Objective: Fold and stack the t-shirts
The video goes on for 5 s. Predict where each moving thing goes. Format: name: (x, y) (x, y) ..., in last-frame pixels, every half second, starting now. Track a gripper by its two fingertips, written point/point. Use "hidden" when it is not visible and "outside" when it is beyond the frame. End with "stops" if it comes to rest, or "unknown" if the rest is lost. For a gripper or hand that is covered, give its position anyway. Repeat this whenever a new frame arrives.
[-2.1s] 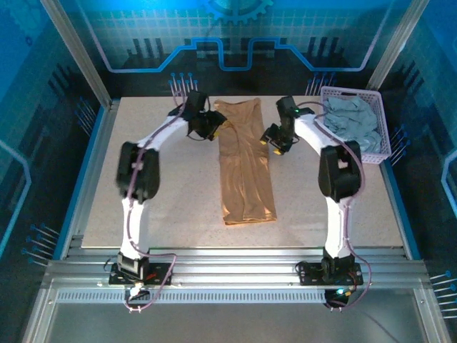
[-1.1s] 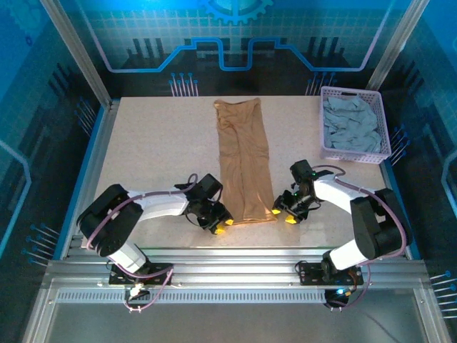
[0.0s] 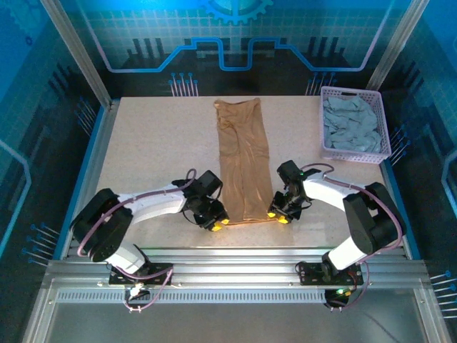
brown t-shirt: (244, 163) (245, 164) (244, 164) (244, 166) (245, 169) (245, 159) (245, 149) (245, 149) (245, 149) (244, 149) (244, 158)
robot's left gripper: (220, 227)/(226, 223) (221, 227)/(229, 221) (224, 227)/(226, 225) (223, 228)/(223, 228) (220, 234)/(220, 234) (226, 191)/(226, 191) (225, 150)/(225, 149) (215, 160)/(221, 152) (220, 193)/(226, 185) (227, 180)/(227, 180) (223, 189)/(223, 189)
robot's right gripper: (271, 215)/(278, 220) (273, 217)/(274, 217) (271, 217)/(272, 217) (272, 224)/(272, 224) (273, 233)/(273, 233) (268, 195)/(268, 196) (264, 150)/(264, 151) (265, 143)/(277, 151) (266, 178)/(277, 187) (266, 182)/(271, 186) (268, 190)/(269, 190)

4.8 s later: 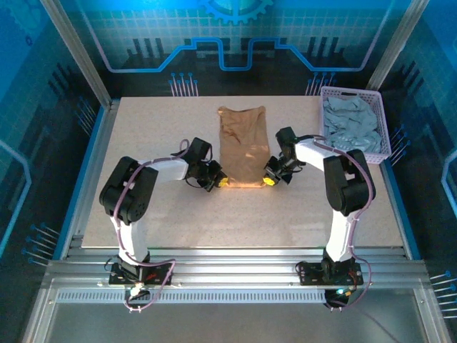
brown t-shirt: (244, 149) (243, 173) (242, 182) (242, 174) (243, 170) (241, 169) (236, 167) (231, 166) (214, 158) (179, 139) (151, 122)
robot's left gripper: (226, 182)/(226, 182) (222, 222)/(222, 222) (224, 204)/(224, 204) (221, 164)/(221, 163) (209, 148)/(212, 142) (230, 164)/(232, 161) (214, 160)/(217, 155) (227, 170)/(232, 161) (230, 171)/(233, 163) (176, 141)/(178, 134) (155, 129)/(158, 122)
robot's right gripper: (266, 182)/(267, 182) (270, 221)/(271, 222) (269, 197)/(269, 197) (264, 162)/(264, 162) (256, 133)/(267, 141) (257, 153)/(260, 155) (244, 160)/(248, 163) (258, 144)/(264, 148) (267, 159)/(273, 164) (270, 161)/(276, 166) (270, 161)/(277, 166)

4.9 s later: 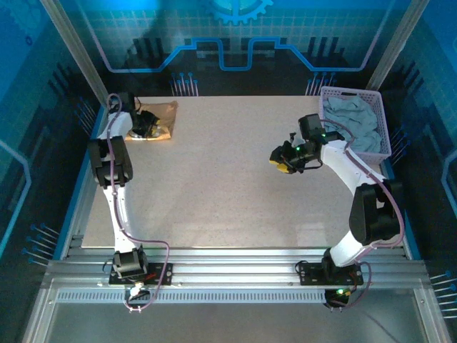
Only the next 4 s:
robot's left gripper: (155, 130)/(158, 124) (148, 125)/(160, 106) (134, 152)/(151, 132) (131, 195)/(156, 188) (138, 166)/(162, 159) (136, 168)/(160, 162) (140, 163)/(164, 160) (142, 161)/(166, 158) (143, 161)/(167, 158)
robot's right gripper: (270, 162)/(277, 167) (266, 138)/(280, 149) (292, 124)/(316, 135) (303, 182)/(328, 182) (302, 161)/(326, 161) (299, 160)/(323, 159) stops

